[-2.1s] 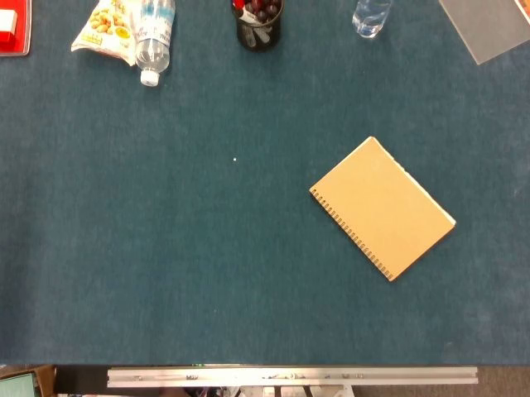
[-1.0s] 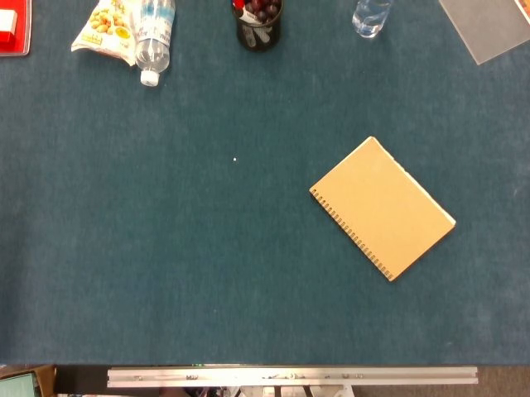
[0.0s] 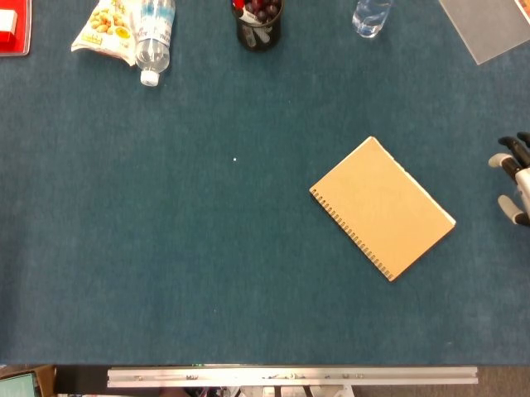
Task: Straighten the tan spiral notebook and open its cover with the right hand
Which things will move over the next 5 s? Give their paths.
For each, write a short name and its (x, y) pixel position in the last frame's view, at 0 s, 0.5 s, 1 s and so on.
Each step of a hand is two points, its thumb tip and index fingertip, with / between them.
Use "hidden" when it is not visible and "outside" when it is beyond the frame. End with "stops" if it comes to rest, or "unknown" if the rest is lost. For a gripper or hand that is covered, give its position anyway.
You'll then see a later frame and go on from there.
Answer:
five-fingered robot hand: (501, 198)/(490, 163) (486, 200)/(474, 166) (468, 203)/(454, 170) (459, 205)/(445, 173) (453, 208)/(438, 177) (443, 216)/(426, 184) (437, 222)/(419, 191) (446, 218)/(428, 187) (459, 215)/(441, 184) (454, 216)/(436, 185) (444, 223)/(425, 194)

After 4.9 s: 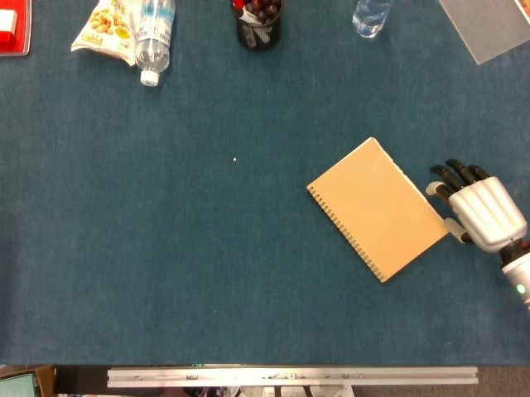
tan spiral notebook: (378, 209) (367, 212) (359, 215) (354, 216) stops
five-fingered robot hand: (447, 221)/(428, 191) (433, 234)/(414, 205) (419, 246)/(398, 219) (409, 257)/(387, 229) (408, 259)/(386, 232) (420, 251)/(397, 222) (424, 247)/(396, 214) (419, 246)/(389, 214) (399, 232)/(368, 208) (381, 221)/(347, 202) (361, 215)/(325, 201)

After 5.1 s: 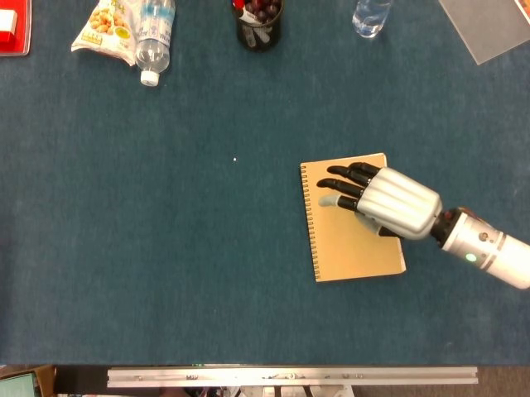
tan spiral notebook: (352, 218) (352, 218) (352, 218) (352, 218) (352, 218) (352, 218) (356, 218) (362, 218) (364, 219) (366, 219) (378, 221)
five-fingered robot hand: (357, 214)/(320, 202) (347, 216)/(303, 206) (341, 222)/(297, 212) (341, 223)/(299, 215) (340, 224)/(299, 215) (340, 225)/(299, 216) (347, 225)/(306, 216) (357, 227)/(315, 217) (356, 231)/(314, 220) (353, 232)/(313, 222) (366, 233)/(325, 222)

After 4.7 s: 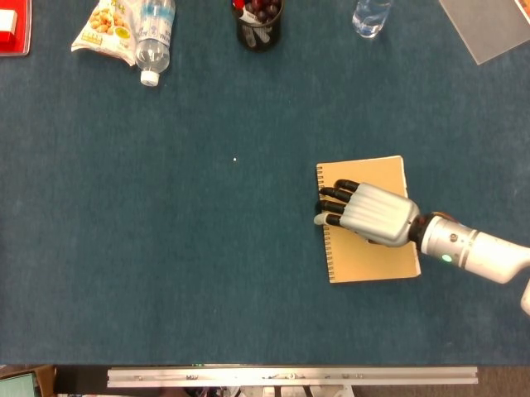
tan spiral notebook: (368, 219) (384, 222) (399, 226) (399, 226) (408, 226) (415, 227) stops
five-fingered robot hand: (356, 231)/(316, 221) (373, 234)/(332, 223) (393, 239)/(354, 227) (384, 241)/(344, 229) (399, 239)/(360, 226) (411, 236)/(371, 221) (423, 221)/(386, 196) (457, 235)/(416, 192) (479, 247)/(438, 204) (493, 246)/(454, 206) (499, 247)/(459, 208)

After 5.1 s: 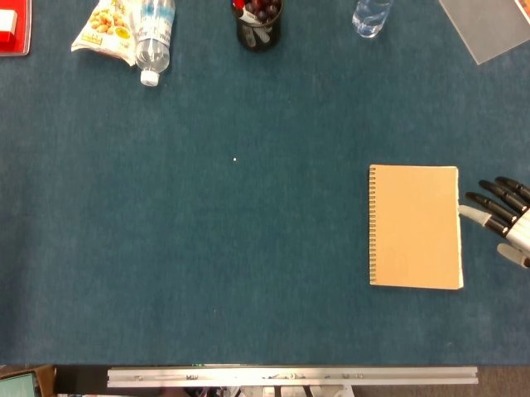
tan spiral notebook: (415, 227) (415, 227) (415, 227) (415, 227) (415, 227) (413, 226) (406, 223) (400, 219) (396, 218) (388, 215) (388, 215)
five-fingered robot hand: (499, 247)/(460, 208) (483, 246)/(444, 212) (475, 247)/(434, 212) (470, 248)/(428, 214) (465, 249)/(424, 214) (461, 247)/(420, 212) (454, 244)/(414, 208) (448, 239)/(409, 204) (443, 238)/(405, 204) (436, 232)/(399, 197) (435, 236)/(397, 202)

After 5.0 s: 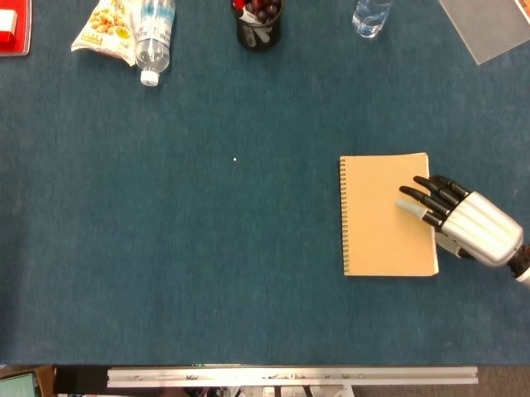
tan spiral notebook: (388, 215) (384, 214) (383, 213) (383, 213) (384, 213) (414, 219) (442, 230) (441, 231) (441, 232) (427, 234) (409, 236)
five-fingered robot hand: (435, 236)/(397, 202) (431, 235)/(395, 202) (428, 232)/(402, 208) (426, 228)/(416, 217) (428, 225)/(420, 215) (458, 232)/(450, 222) (477, 244)/(470, 236) (448, 241)/(439, 232) (422, 241)/(412, 230) (393, 241)/(361, 222) (367, 244)/(336, 225)

